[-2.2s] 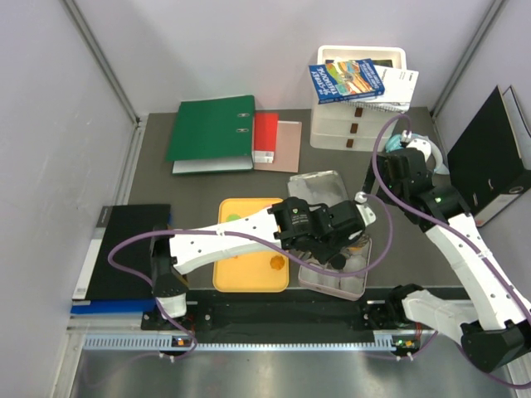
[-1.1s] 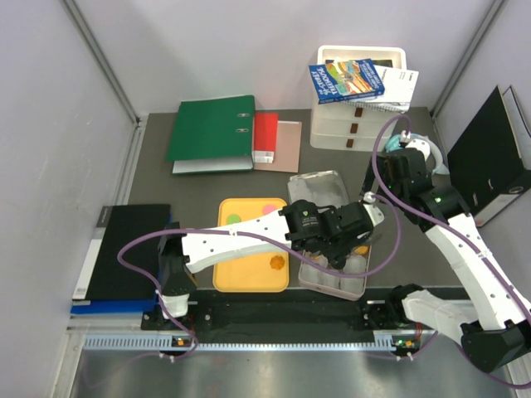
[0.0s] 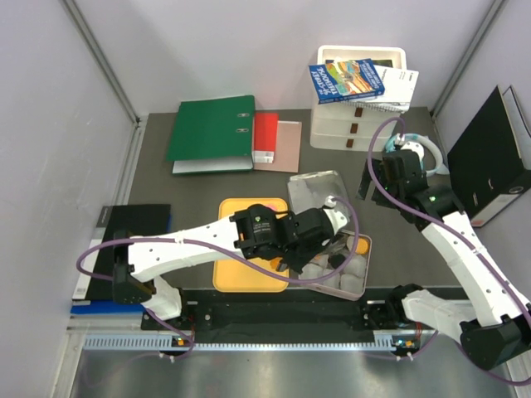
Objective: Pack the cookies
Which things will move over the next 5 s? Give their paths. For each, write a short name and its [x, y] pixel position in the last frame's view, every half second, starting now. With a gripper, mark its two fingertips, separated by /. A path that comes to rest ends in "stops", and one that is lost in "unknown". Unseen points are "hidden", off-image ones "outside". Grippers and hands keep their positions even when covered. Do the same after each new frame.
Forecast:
metal tongs: [314, 253] [314, 260] [317, 251] [322, 259] [318, 267] [316, 261] [293, 238] [226, 198] [200, 199] [193, 210] [190, 216]
robot's left gripper: [302, 258]/[305, 262] [298, 271]/[301, 274] [306, 254]/[309, 258] [312, 263]/[315, 267] [306, 269]/[309, 272] [308, 257]/[311, 260] [296, 244]/[299, 247] [217, 195]/[221, 195] [200, 203]/[205, 202] [171, 210]/[197, 200] [188, 200]/[214, 187]
robot's right gripper: [362, 189]/[395, 196] [360, 192]/[393, 200] [359, 193]/[391, 200] [359, 193]/[391, 200] [359, 193]/[391, 200] [359, 193]/[391, 200] [359, 192]/[391, 200] [355, 194]/[386, 202] [354, 196]/[385, 203] [350, 198]/[381, 205] [346, 194]/[376, 200]

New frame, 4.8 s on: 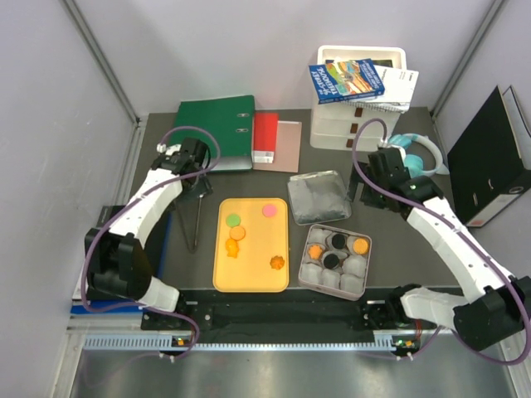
pink tin lid with rabbit picture: [319, 197] [319, 197] [318, 197] [318, 195] [320, 190] [323, 185] [322, 181] [317, 182] stops
robot's left gripper: [175, 207]/[200, 197] [202, 201]/[229, 189] [208, 207]/[236, 197] [209, 208]/[237, 198] [210, 208]/[237, 198] [217, 203]/[244, 193] [255, 192]/[274, 181] [280, 186]/[294, 176] [290, 182]/[295, 177] [294, 173]/[295, 172] [292, 173]/[294, 172]
robot's right gripper: [350, 195]/[381, 201] [345, 200]/[367, 204] [344, 202]/[355, 203] [348, 200]/[349, 200] [348, 198]/[348, 198] [355, 189]/[355, 190] [356, 183]/[356, 183] [349, 185]/[349, 185] [346, 182]/[346, 182] [349, 187]/[353, 188] [339, 169]/[370, 176]

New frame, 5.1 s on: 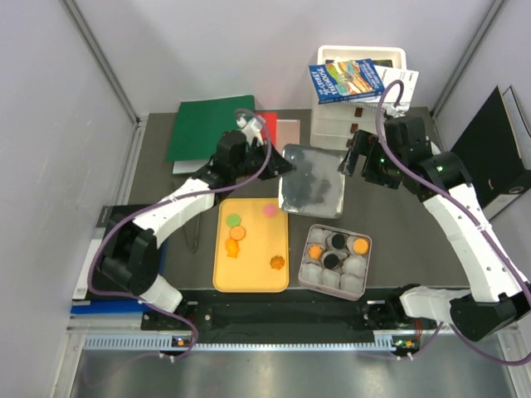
pink tin lid with rabbit picture: [313, 181] [310, 183] [301, 180] [296, 180] [300, 185] [304, 190] [315, 169] [335, 170] [334, 173] [322, 178] [319, 172]
robot's left gripper: [294, 168]/[296, 168] [290, 175]/[292, 176] [303, 184]/[305, 186] [309, 188]/[309, 189] [311, 192]/[312, 193] [299, 183]/[307, 196] [264, 182]/[286, 194] [234, 179]/[264, 185] [226, 178]/[254, 171] [282, 182]/[286, 168] [291, 179]/[288, 166]
robot's right gripper: [341, 168]/[371, 176] [343, 155]/[369, 170] [326, 168]/[349, 185] [325, 173]/[343, 185] [322, 171]/[325, 173] [323, 172]/[324, 172] [337, 154]/[338, 155] [350, 150]/[350, 151] [349, 156]/[350, 157] [339, 161]/[339, 162] [335, 155]/[335, 155]

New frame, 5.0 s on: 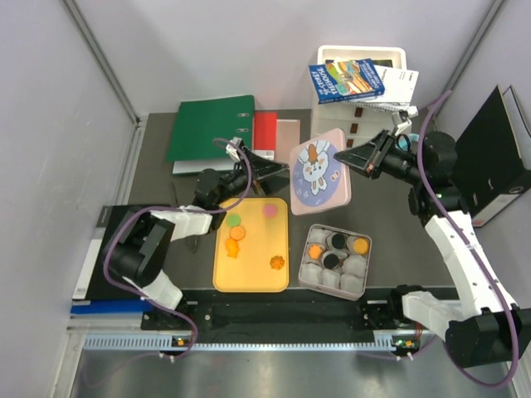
pink tin lid with rabbit picture: [319, 172] [313, 171] [312, 169] [311, 171] [312, 185] [313, 198] [316, 217] [322, 235] [326, 248] stops
robot's left gripper: [291, 179]/[288, 166] [291, 178]/[287, 163] [301, 173]/[298, 163] [298, 167]/[297, 164] [303, 175]/[302, 173] [301, 183]/[301, 181] [311, 210]/[311, 210] [319, 230]/[319, 228] [319, 232]/[319, 231] [315, 240]/[317, 237] [311, 235]/[320, 232]
robot's right gripper: [335, 155]/[335, 156] [333, 154]/[334, 154] [330, 153]/[330, 153] [333, 157]/[336, 162] [339, 157]/[354, 170] [360, 166]/[380, 180] [368, 167]/[388, 181] [367, 177]/[388, 191] stops

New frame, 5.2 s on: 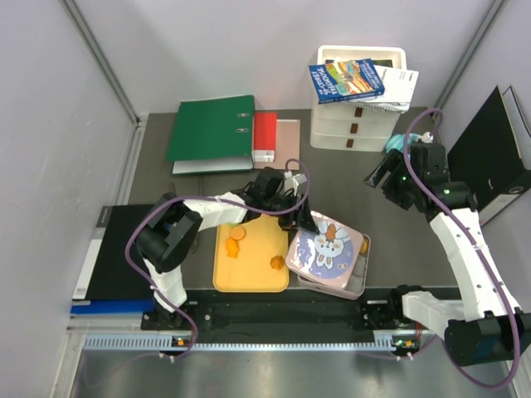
pink tin lid with rabbit picture: [324, 250] [317, 246] [313, 245] [312, 245] [311, 245] [310, 245] [311, 245] [311, 246] [312, 247] [314, 248] [315, 250]
square cookie tin with paper cups: [334, 261] [323, 257] [320, 256] stops
robot's left gripper: [308, 234]/[318, 232] [299, 232]/[311, 233] [295, 230]/[311, 231] [287, 224]/[305, 229] [270, 217]/[290, 222] [265, 215]/[268, 216] [268, 238]/[268, 238] [276, 244]/[276, 244] [277, 244]/[277, 244] [278, 245]/[278, 245] [279, 251]/[279, 251]
robot's right gripper: [367, 180]/[387, 194] [367, 180]/[387, 194] [367, 182]/[387, 196] [367, 182]/[387, 196] [367, 182]/[387, 196] [366, 182]/[386, 196] [366, 185]/[386, 199] [365, 186]/[385, 199] [366, 225]/[368, 226] [355, 246]/[355, 246] [350, 252]/[350, 253]

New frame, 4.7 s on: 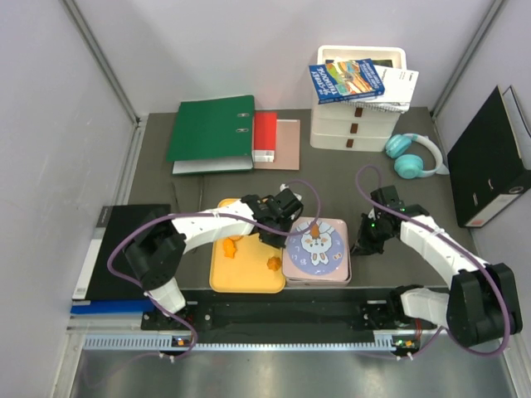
robot's left gripper: [279, 247]/[279, 247] [277, 249]/[277, 249] [262, 228]/[269, 231] [265, 214]/[272, 216] [268, 234]/[271, 235] [280, 234]/[282, 235] [279, 232]/[284, 234] [271, 221]/[276, 222] [278, 211]/[281, 212] [284, 221]/[285, 221] [280, 213]/[284, 214]
robot's right gripper: [350, 253]/[350, 253] [351, 250]/[351, 250] [353, 238]/[353, 238] [355, 239]/[355, 239] [355, 241]/[355, 241] [354, 246]/[354, 247] [355, 249]/[355, 249] [362, 228]/[362, 228] [364, 249]/[364, 249] [363, 249]/[363, 249] [357, 263]/[357, 263]

